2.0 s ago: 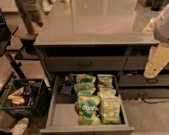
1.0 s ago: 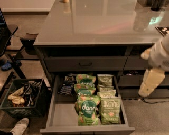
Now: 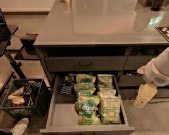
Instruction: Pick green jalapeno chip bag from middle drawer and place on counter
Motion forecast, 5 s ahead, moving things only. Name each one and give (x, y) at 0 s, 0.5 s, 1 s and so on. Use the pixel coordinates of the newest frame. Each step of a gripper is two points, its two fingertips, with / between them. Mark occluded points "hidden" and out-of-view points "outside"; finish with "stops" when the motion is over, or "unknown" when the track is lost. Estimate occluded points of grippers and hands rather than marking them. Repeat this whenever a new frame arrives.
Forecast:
green Kettle jalapeno chip bag: (110, 110) (110, 110) (110, 110) (110, 110) (110, 110) (110, 110) (110, 110) (110, 111) (109, 111) (107, 111) (104, 111)
green Dang rice chip bag: (88, 110) (88, 110) (88, 110) (88, 110) (88, 110) (88, 110) (88, 110) (88, 110) (88, 110) (87, 110) (84, 110)
robot gripper: (137, 106)/(137, 71) (130, 120)/(134, 90) (123, 123)/(133, 99) (118, 121)/(132, 101) (117, 119)/(129, 101) (114, 117)/(126, 100) (109, 115)/(120, 99) (108, 115)/(118, 100) (107, 115)/(118, 99) (107, 111)/(116, 102) (110, 107)/(113, 105)

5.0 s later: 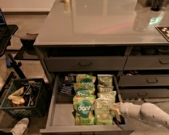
robot gripper: (110, 107)/(113, 105) (110, 107)/(113, 105) (110, 108)/(113, 105) (110, 109)/(114, 106) (109, 114)/(116, 107) (104, 121)/(120, 107) (101, 122)/(119, 108) (101, 121)/(118, 108) (101, 119)/(117, 108) (101, 117)/(115, 108) (101, 116)/(114, 108)

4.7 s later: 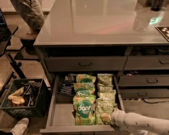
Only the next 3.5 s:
green Kettle jalapeno chip bag: (105, 111) (105, 111) (106, 111) (107, 110) (109, 107) (111, 103) (113, 100) (114, 99)
robot gripper: (101, 117)/(115, 108) (101, 116)/(114, 109) (104, 114)/(113, 109) (107, 112)/(112, 109) (110, 108)/(115, 105) (112, 104)/(117, 101) (115, 102)/(120, 98) (117, 100)/(122, 96)

